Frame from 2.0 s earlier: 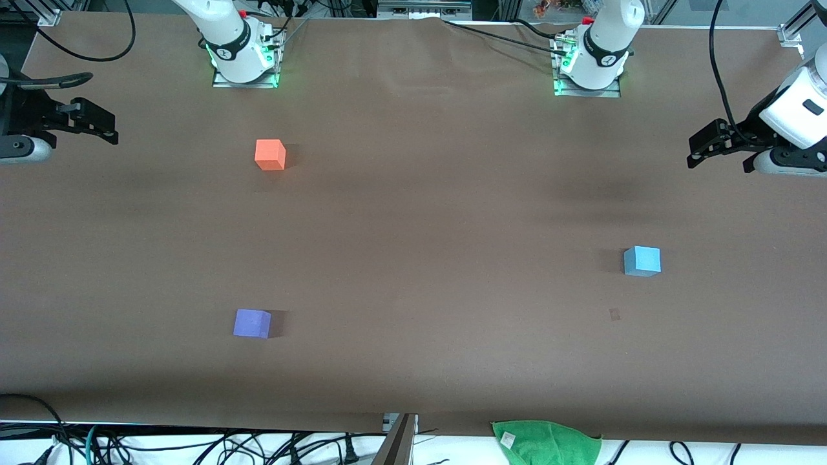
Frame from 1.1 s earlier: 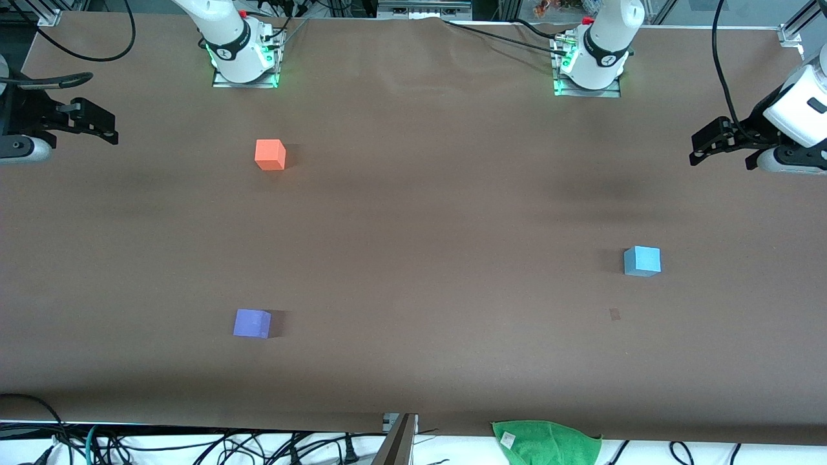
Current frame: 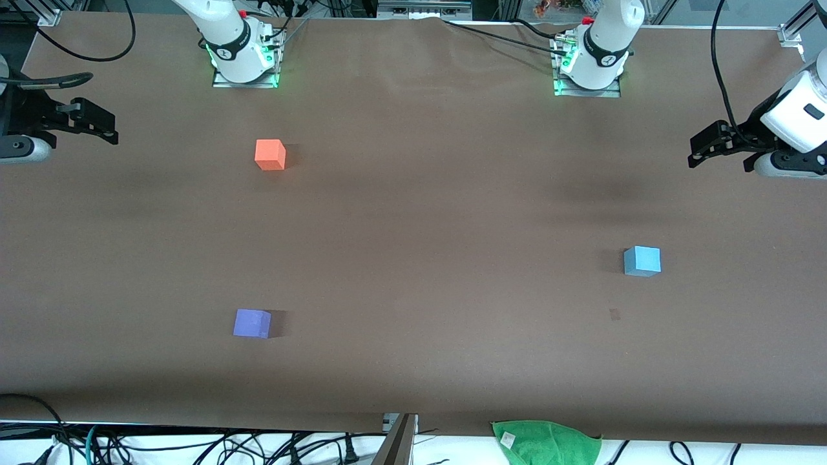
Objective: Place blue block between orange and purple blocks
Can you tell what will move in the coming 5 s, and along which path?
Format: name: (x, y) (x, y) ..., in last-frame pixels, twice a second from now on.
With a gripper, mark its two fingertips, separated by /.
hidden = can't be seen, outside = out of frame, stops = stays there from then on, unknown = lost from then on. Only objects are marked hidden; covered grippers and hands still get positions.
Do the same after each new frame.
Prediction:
light blue block: (642, 261) (642, 261) (642, 261) (642, 261) (642, 261) (642, 261) (642, 261) (641, 262) (627, 259) (588, 240) hidden
robot's left gripper: (692, 163)/(743, 166) (696, 162)/(748, 165) (691, 168)/(742, 171) (663, 227)/(706, 228) (645, 258)/(683, 261) (643, 257)/(679, 260) (632, 259)/(667, 263) (629, 261)/(652, 264) (625, 261)/(649, 265) (564, 233)/(589, 240) (435, 205)/(459, 210)

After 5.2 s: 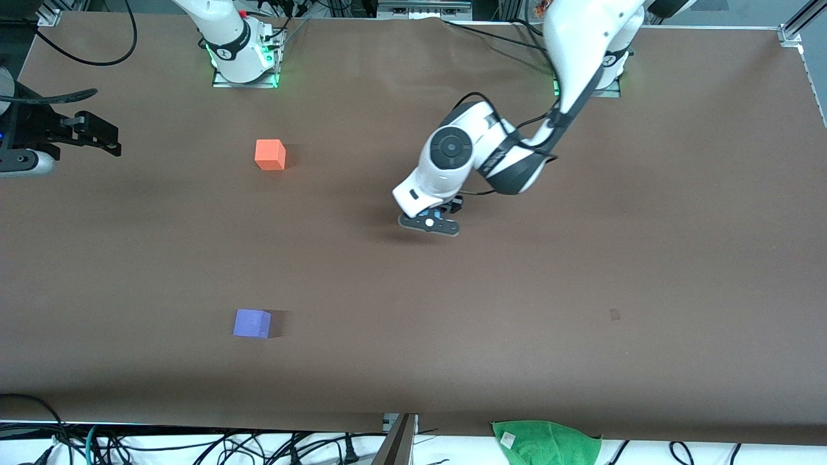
robot's left gripper: (415, 205)/(437, 209) (405, 211)/(426, 213) (397, 216)/(431, 218) (463, 204)/(507, 198) (580, 210)/(631, 203) (660, 187)/(714, 185) (680, 152)/(732, 156) stops
robot's right gripper: (60, 154)/(116, 151) (60, 156)/(116, 152) (62, 160)/(117, 157) (98, 182)/(148, 176) (157, 196)/(203, 186) (256, 206)/(300, 203) (329, 211)/(369, 214) (377, 211)/(413, 214) (392, 213)/(427, 215) (400, 213)/(433, 215) (400, 214)/(433, 216)

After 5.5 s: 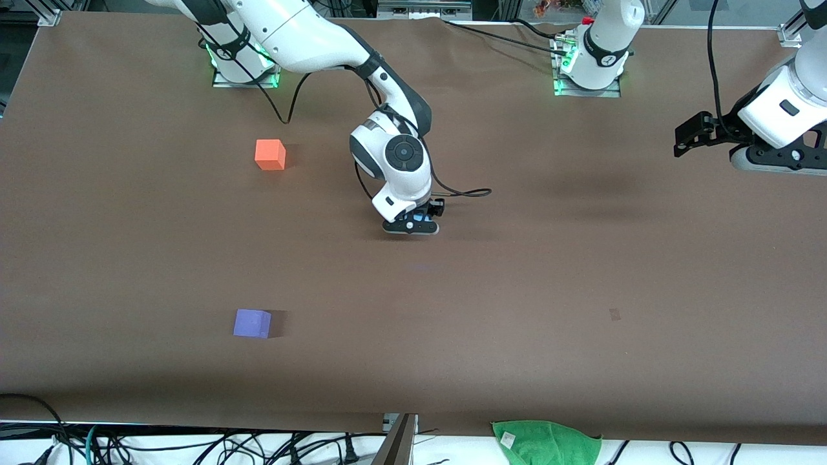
light blue block: (415, 214) (408, 216) (361, 222) (287, 229) (252, 233) (255, 236) stops
robot's right gripper: (404, 217)/(428, 218) (404, 226)/(426, 227) (342, 225)/(367, 227) (259, 226)/(285, 226) (238, 234)/(262, 234) (242, 237)/(264, 237) (244, 239)/(266, 239) (246, 242)/(267, 242) (244, 243)/(269, 242) (234, 242)/(270, 240) (193, 226)/(233, 223)

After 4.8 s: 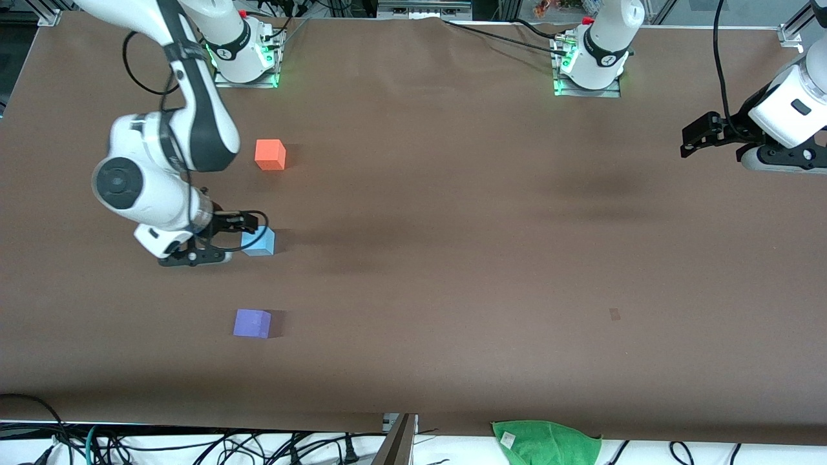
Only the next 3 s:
robot's right gripper: (212, 233)/(251, 231) (153, 213)/(198, 208) (117, 183)/(166, 179) (86, 151)/(138, 146) (68, 130)/(123, 125) (73, 118)/(128, 112) (73, 120)/(128, 114)

